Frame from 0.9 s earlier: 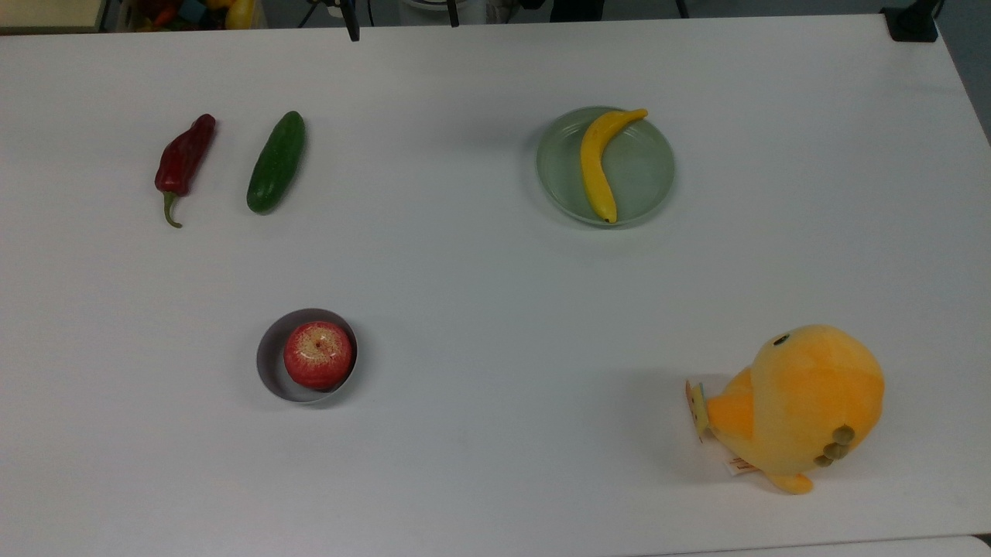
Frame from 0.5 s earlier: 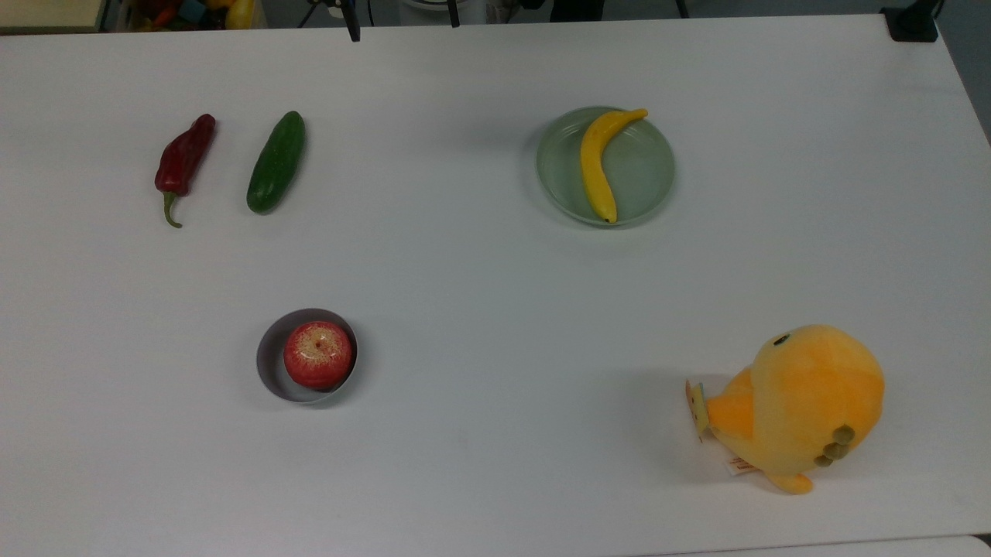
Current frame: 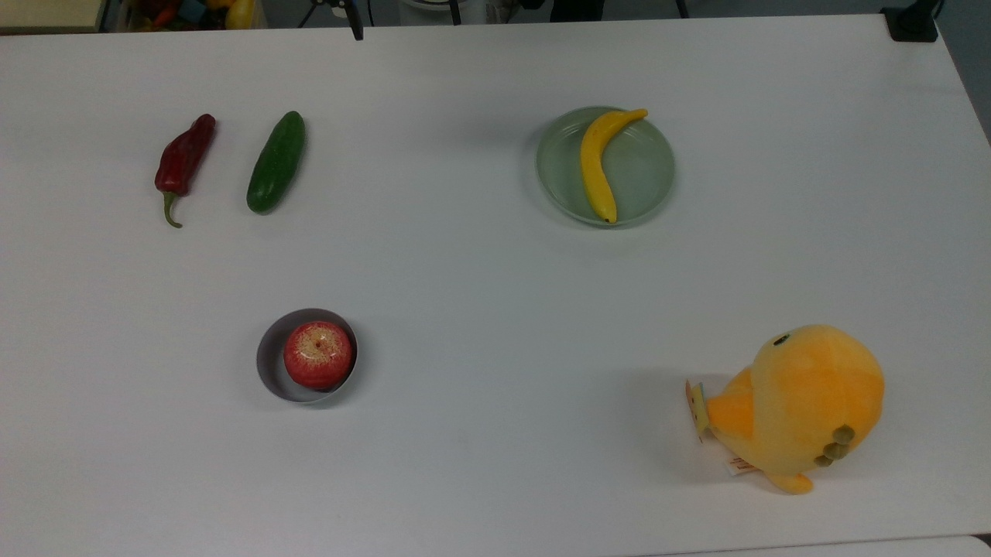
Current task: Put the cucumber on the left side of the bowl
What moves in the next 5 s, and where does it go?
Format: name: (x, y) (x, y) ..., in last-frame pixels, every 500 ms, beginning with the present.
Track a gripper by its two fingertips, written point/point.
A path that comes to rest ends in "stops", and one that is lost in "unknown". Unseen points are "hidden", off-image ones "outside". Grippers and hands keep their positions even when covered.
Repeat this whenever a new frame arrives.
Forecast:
green cucumber: (277, 162) (277, 162) (277, 162) (277, 162) (277, 162) (275, 162) (274, 161) (272, 152) (294, 150) (341, 199) (377, 278)
black two-finger gripper: (359, 39)/(457, 25) (348, 45)/(441, 27) (285, 57)/(372, 44) (254, 104)/(333, 101) (242, 139)/(311, 139) (249, 159)/(298, 159) (254, 167)/(292, 168) (254, 156)/(290, 158) (273, 155)/(314, 154) (317, 208)/(362, 203) (352, 291)/(397, 286)

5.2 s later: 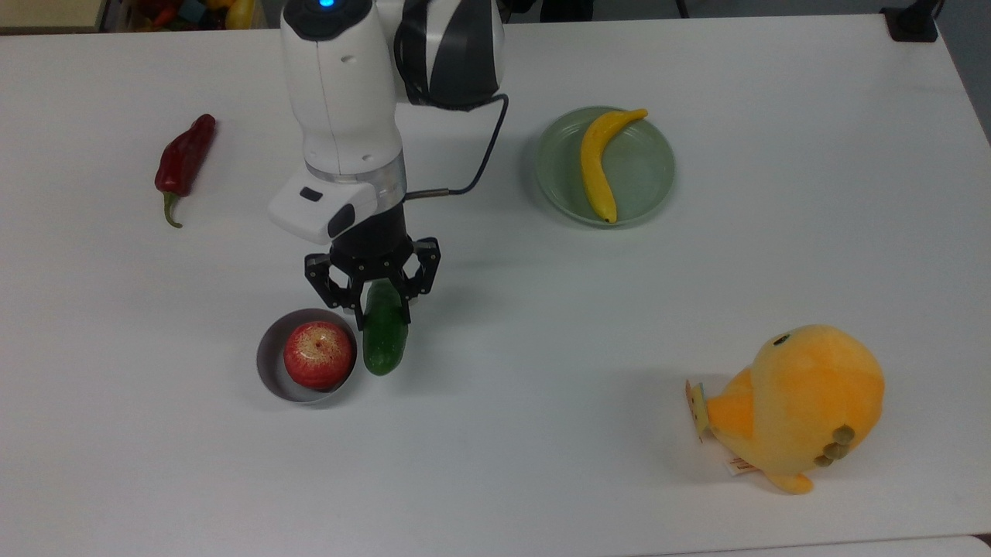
green cucumber: (387, 314) (385, 338) (381, 354) stops
black two-finger gripper: (362, 328)/(407, 323) (359, 348)/(409, 341) (347, 344)/(418, 335) (328, 297)/(418, 285) (304, 165)/(402, 153) (286, 54)/(387, 42) outside outside outside (367, 39)/(465, 33) (358, 41)/(457, 34)

